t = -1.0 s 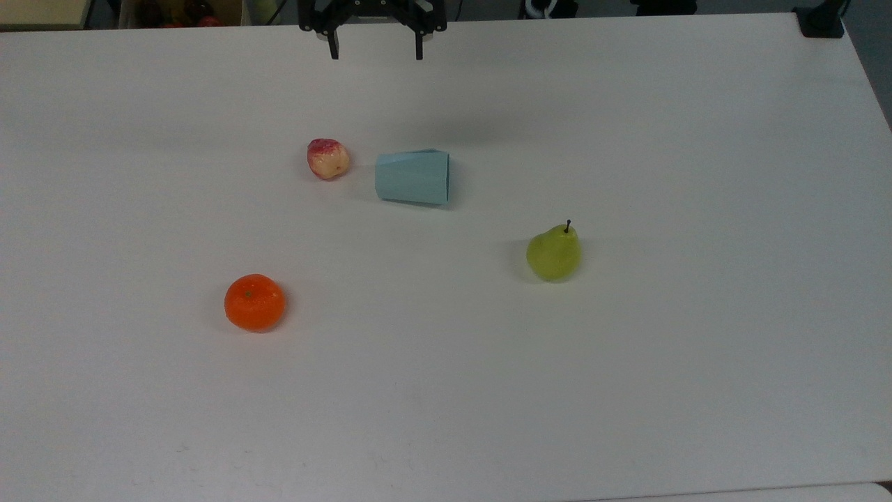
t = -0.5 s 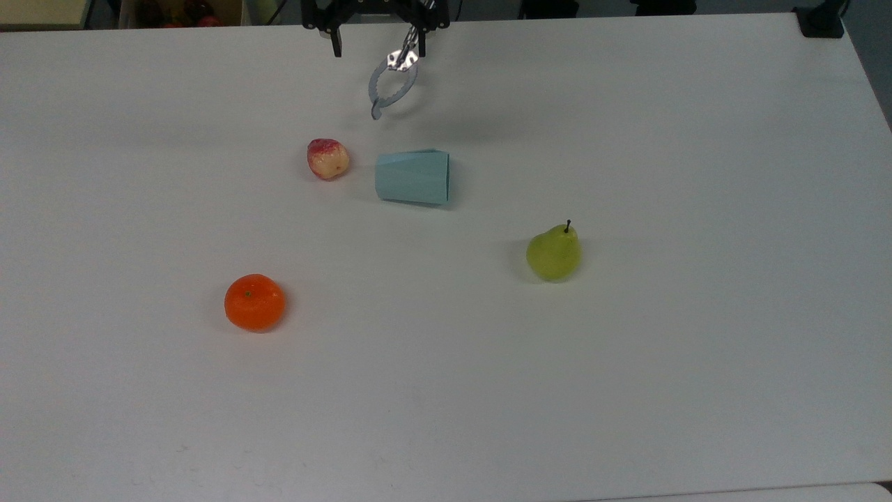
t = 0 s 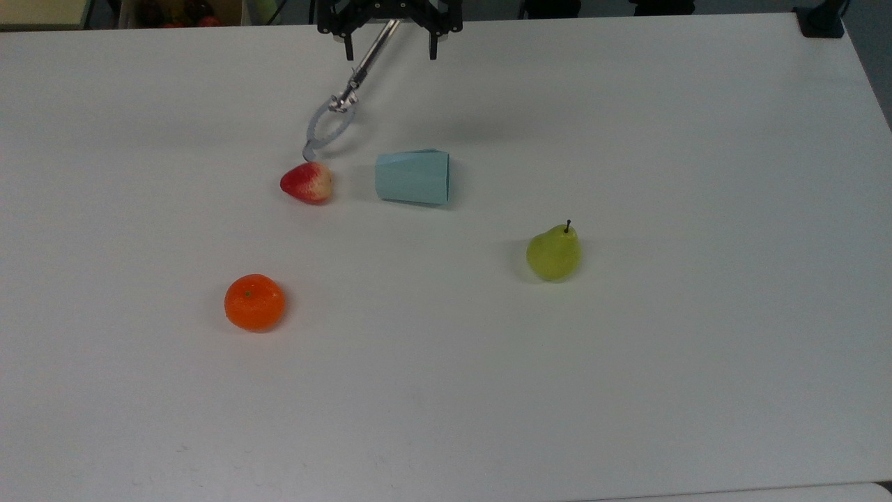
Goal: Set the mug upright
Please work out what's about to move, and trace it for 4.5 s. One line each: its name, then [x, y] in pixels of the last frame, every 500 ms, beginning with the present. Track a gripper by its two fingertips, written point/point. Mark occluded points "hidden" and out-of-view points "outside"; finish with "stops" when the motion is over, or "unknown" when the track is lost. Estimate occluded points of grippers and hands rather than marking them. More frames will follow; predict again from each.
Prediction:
light blue faceted mug: [414, 177] [414, 177] [414, 177] [414, 177] [411, 175] [399, 162] [441, 165] [470, 175] [470, 185] [468, 189]
small red and yellow fruit: [308, 183] [318, 203] stops
metal grabber tool with gray jaws: [347, 98] [530, 8] hidden hidden hidden hidden hidden hidden hidden hidden
gripper: [352, 55]/[427, 55] [393, 77]/[462, 86] [423, 120]/[477, 137] [422, 149]/[462, 170] [406, 156]/[428, 169] [391, 153]/[395, 155] [404, 146]/[410, 148] [454, 180]/[461, 180] [438, 190]/[444, 188] [428, 199]/[454, 190]

